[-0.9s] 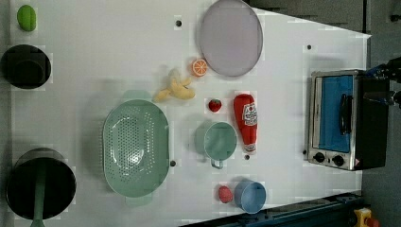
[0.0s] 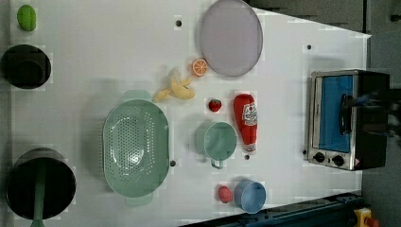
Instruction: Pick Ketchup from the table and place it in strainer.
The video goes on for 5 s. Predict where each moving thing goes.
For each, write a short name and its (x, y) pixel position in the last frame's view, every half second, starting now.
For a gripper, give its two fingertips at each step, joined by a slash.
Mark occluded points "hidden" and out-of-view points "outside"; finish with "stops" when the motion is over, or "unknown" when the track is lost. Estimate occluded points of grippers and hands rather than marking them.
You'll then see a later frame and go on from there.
red ketchup bottle: (246, 122) (246, 122) (246, 122) (246, 122) (248, 118) (248, 118) (243, 125) (238, 131) (211, 137) (170, 142) (133, 147)
robot gripper: (345, 104)/(365, 128) (277, 113)/(298, 121) (259, 113)/(272, 114) (243, 121)/(257, 120) (237, 122)/(250, 121) (235, 121)/(248, 121) (228, 127)/(242, 127) (221, 133)/(236, 133) (201, 138)/(216, 139) (173, 144)/(189, 144) (151, 149)/(166, 149)

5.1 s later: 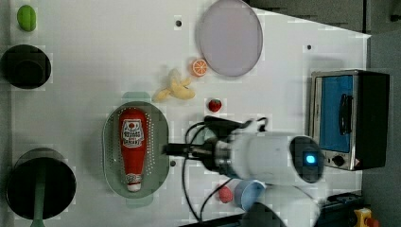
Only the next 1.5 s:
robot gripper: (162, 149)/(177, 150) (241, 135)/(256, 147) (320, 121)/(334, 145) (365, 113)/(378, 144)

